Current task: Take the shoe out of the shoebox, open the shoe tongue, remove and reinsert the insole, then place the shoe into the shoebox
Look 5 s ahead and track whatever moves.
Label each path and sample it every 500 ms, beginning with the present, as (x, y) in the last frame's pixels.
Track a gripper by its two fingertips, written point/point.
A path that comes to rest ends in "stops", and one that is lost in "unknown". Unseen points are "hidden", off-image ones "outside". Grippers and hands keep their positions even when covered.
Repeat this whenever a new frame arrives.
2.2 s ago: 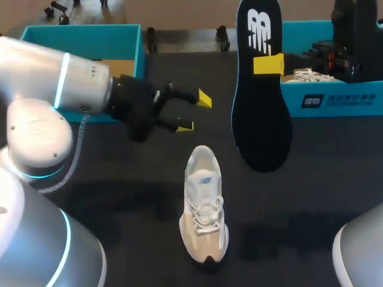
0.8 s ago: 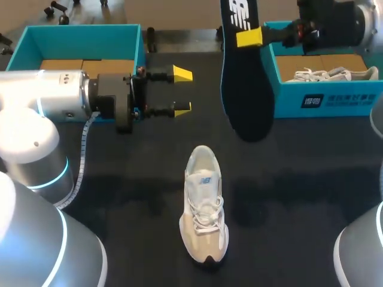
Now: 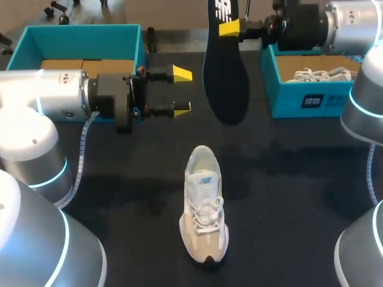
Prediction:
black and blue insole: (226, 59) (221, 83) (221, 87) (219, 92) (219, 91) (220, 91) (220, 90) (222, 88) (205, 90) (190, 91) (185, 85)
robot's left gripper: (191, 78)/(190, 105) (191, 78)/(190, 105) (193, 77)/(193, 105) (202, 76)/(201, 104) (213, 81)/(211, 101) (216, 87)/(215, 97) (218, 87)/(217, 93) (221, 88)/(220, 90) (199, 88)/(199, 91) (186, 87)/(186, 90) (176, 80)/(176, 83)
robot's right gripper: (219, 31)/(219, 32) (216, 54)/(216, 55) (216, 60)/(216, 60) (212, 64)/(212, 65) (213, 64)/(212, 65) (213, 64)/(213, 65) (213, 64)/(213, 65) (213, 62)/(213, 65) (224, 61)/(221, 84) (231, 59)/(229, 87) (231, 59)/(229, 87)

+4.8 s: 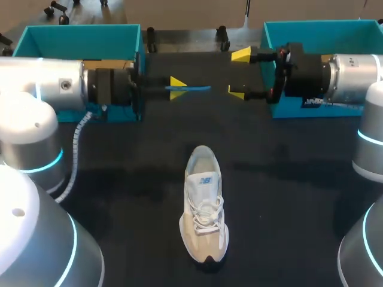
black and blue insole: (188, 88) (180, 80) (175, 80) (178, 94) (181, 106) (184, 116) (184, 116) (188, 116) stops
robot's left gripper: (186, 87)/(186, 90) (173, 77)/(173, 80) (173, 81)/(173, 83) (175, 91)/(175, 92) (177, 94)/(177, 93) (182, 103)/(182, 102) (181, 103)/(180, 101) (184, 102)/(184, 100) stops
robot's right gripper: (231, 59)/(229, 87) (231, 59)/(229, 87) (231, 59)/(229, 87) (231, 59)/(229, 87) (231, 59)/(229, 87) (228, 61)/(229, 88) (218, 53)/(229, 80) (202, 36)/(226, 63) (185, 24)/(221, 46) (180, 43)/(221, 47) (174, 48)/(215, 47)

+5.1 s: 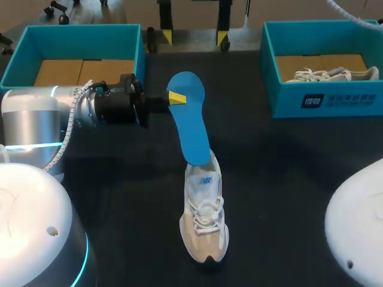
black and blue insole: (189, 116) (189, 116) (189, 116) (189, 116) (189, 116) (189, 116) (189, 116) (186, 111) (171, 89) (168, 79) (165, 68)
robot's left gripper: (186, 101)/(185, 100) (186, 101)/(185, 100) (186, 101)/(185, 100) (186, 101)/(185, 100) (186, 101)/(185, 100) (186, 101)/(185, 100) (186, 101)/(185, 100) (183, 97)/(182, 96) (167, 81)/(167, 80) (166, 81)/(166, 81) (165, 72)/(165, 74)
robot's right gripper: (174, 43)/(215, 44) (170, 25)/(211, 37) (176, 32)/(214, 48) (195, 41)/(227, 61) (206, 47)/(230, 72) (214, 50)/(227, 79) (215, 55)/(222, 85) (216, 58)/(221, 88) stops

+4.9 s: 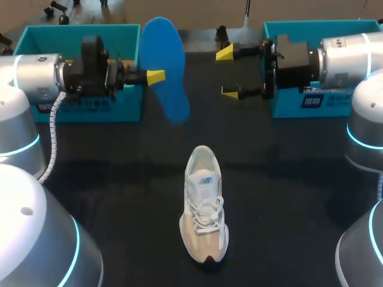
black and blue insole: (165, 67) (166, 71) (167, 76) (168, 79) (173, 79) (177, 83) (179, 86) (179, 86) stops
robot's left gripper: (164, 72)/(164, 73) (166, 77)/(166, 80) (165, 77)/(165, 79) (163, 76)/(164, 78) (171, 81)/(171, 83) (176, 84)/(176, 86) stops
robot's right gripper: (217, 59)/(222, 88) (216, 59)/(222, 88) (216, 59)/(222, 88) (217, 59)/(222, 88) (213, 63)/(219, 92) (197, 79)/(205, 103) (187, 86)/(194, 104) (185, 95)/(190, 105) (183, 96)/(186, 104) (180, 98)/(183, 104) (179, 100)/(179, 101)

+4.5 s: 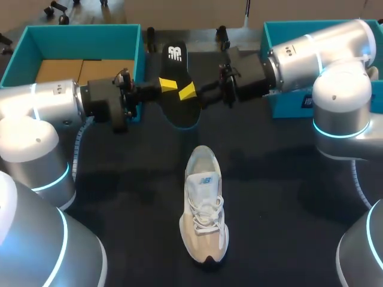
black and blue insole: (180, 87) (181, 88) (183, 89) (184, 91) (193, 91) (199, 95) (202, 100) (200, 107) (199, 112) (199, 115) (196, 117)
robot's left gripper: (176, 86)/(176, 88) (176, 86)/(176, 88) (165, 84)/(164, 102) (153, 85)/(147, 108) (144, 102)/(138, 134) (137, 105)/(120, 136) (135, 108)/(122, 144) (138, 115)/(127, 145) (149, 125)/(140, 151) (160, 140)/(153, 168) (163, 151)/(155, 179)
robot's right gripper: (180, 98)/(183, 104) (179, 100)/(179, 101) (182, 102)/(183, 103) (185, 103)/(185, 104) (196, 105)/(196, 106) (199, 110)/(200, 111) (203, 117)/(203, 118) (201, 122)/(201, 122) (199, 130)/(199, 130) (200, 135)/(200, 135) (198, 138)/(198, 138)

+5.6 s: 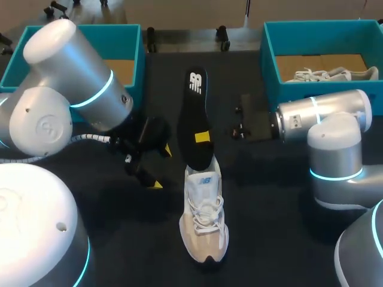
black and blue insole: (195, 120) (195, 125) (195, 130) (197, 133) (200, 133) (201, 132) (201, 136) (199, 141) (199, 144) stops
robot's left gripper: (167, 158)/(160, 186) (169, 163)/(163, 191) (169, 163)/(163, 191) (169, 163)/(163, 191) (169, 163)/(163, 191) (169, 163)/(163, 191) (169, 163)/(163, 191) (169, 163)/(163, 191) (169, 163)/(163, 191) (171, 165)/(168, 192) (175, 165)/(172, 193)
robot's right gripper: (196, 139)/(196, 139) (194, 143)/(194, 143) (194, 149)/(195, 149) (194, 153)/(195, 153) (199, 151)/(199, 151) (201, 149)/(201, 149) (201, 154)/(201, 154) (198, 161)/(198, 161) (200, 162)/(200, 162) (200, 164)/(200, 164) (200, 169)/(200, 169)

